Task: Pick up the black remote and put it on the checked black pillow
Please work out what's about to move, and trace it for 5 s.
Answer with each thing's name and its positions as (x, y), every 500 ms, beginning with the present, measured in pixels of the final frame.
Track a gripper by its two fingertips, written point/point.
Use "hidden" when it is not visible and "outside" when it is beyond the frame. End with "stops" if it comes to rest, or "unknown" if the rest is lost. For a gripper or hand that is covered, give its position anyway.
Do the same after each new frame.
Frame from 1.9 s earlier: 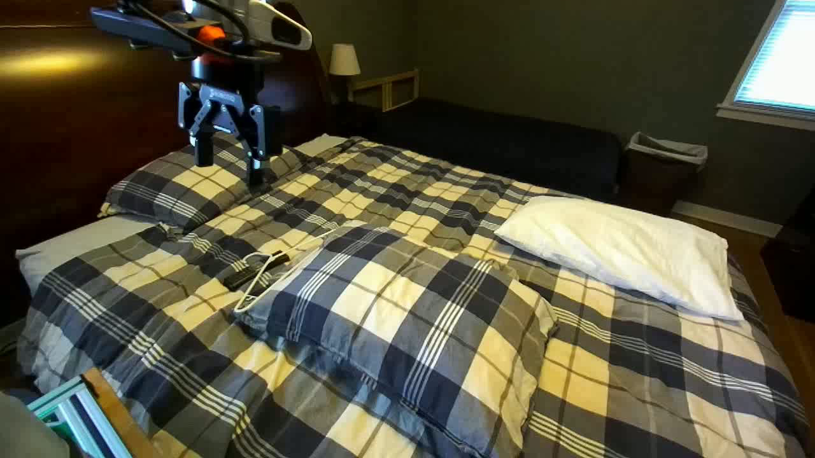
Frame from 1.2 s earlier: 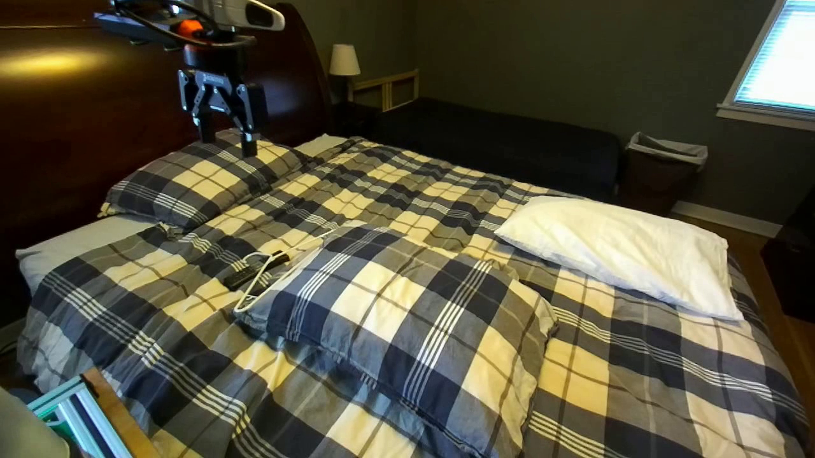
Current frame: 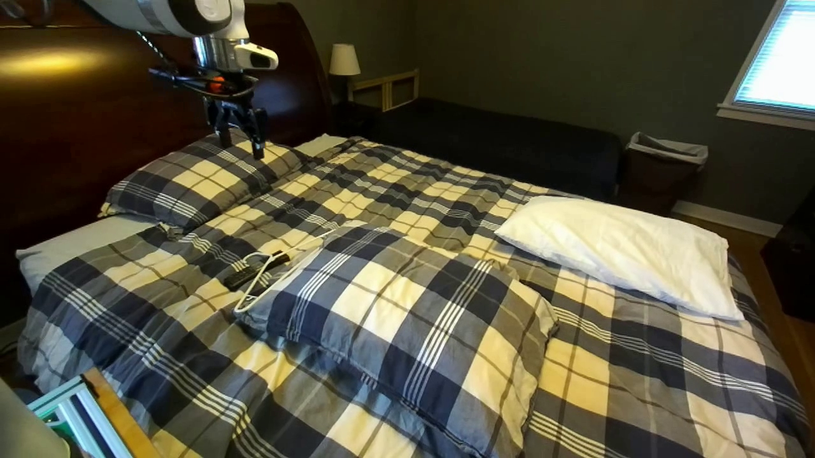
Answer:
gripper: (261, 159)/(231, 149) (264, 195)/(235, 186) (269, 198)/(242, 188) (277, 224)/(251, 217) (280, 228)/(252, 220) (268, 228)/(241, 221) (259, 240)/(233, 231) (245, 255)/(224, 244) (248, 263)/(232, 251) (252, 265)/(238, 252) (262, 274)/(249, 258)

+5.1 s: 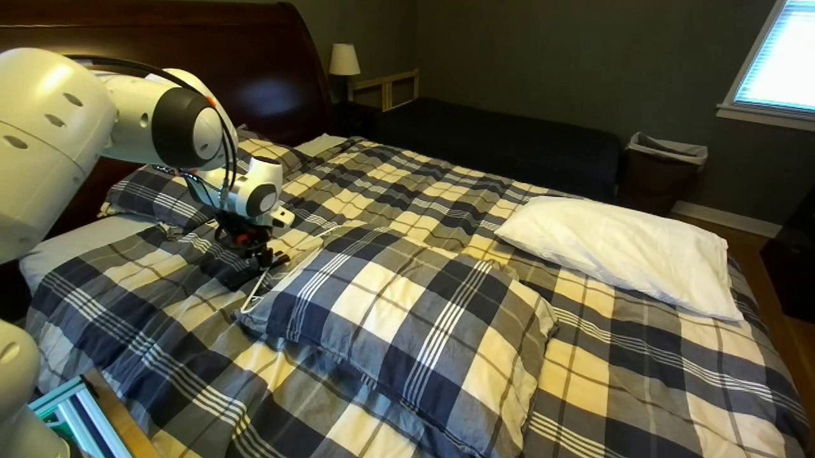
black remote: (256, 270) (256, 270) (253, 269) (247, 266) (239, 261) (242, 263) (250, 252) (254, 232) (277, 238) (306, 249) (348, 255)
white clothes hanger: (287, 266) (284, 266) (279, 267) (274, 266) (270, 264) (277, 259) (285, 253) (295, 267) stops
gripper: (262, 273)/(249, 258) (260, 276)/(250, 262) (247, 277)/(244, 267) (242, 275)/(239, 265) (236, 267)/(226, 259) (245, 270)/(228, 265) (256, 262)/(238, 258) (258, 244)/(240, 239) (281, 251)/(265, 243) (304, 265)/(291, 254) (364, 267)/(355, 250)

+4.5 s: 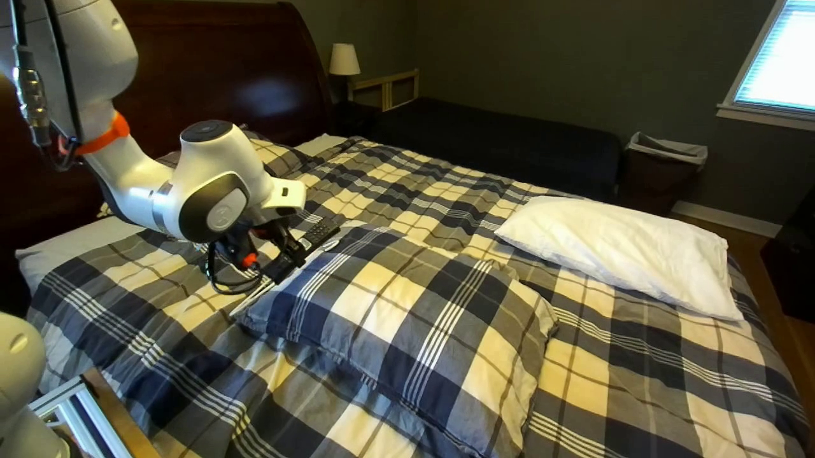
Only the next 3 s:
black remote: (303, 248) (345, 254) (387, 261) (408, 255) (388, 225) (407, 246) (413, 253)
gripper: (301, 263)/(287, 253) (361, 266)/(352, 250) (386, 293)/(371, 279) (427, 255)/(408, 249) (393, 233)/(374, 229) (411, 253)/(393, 247) (425, 260)/(397, 248)

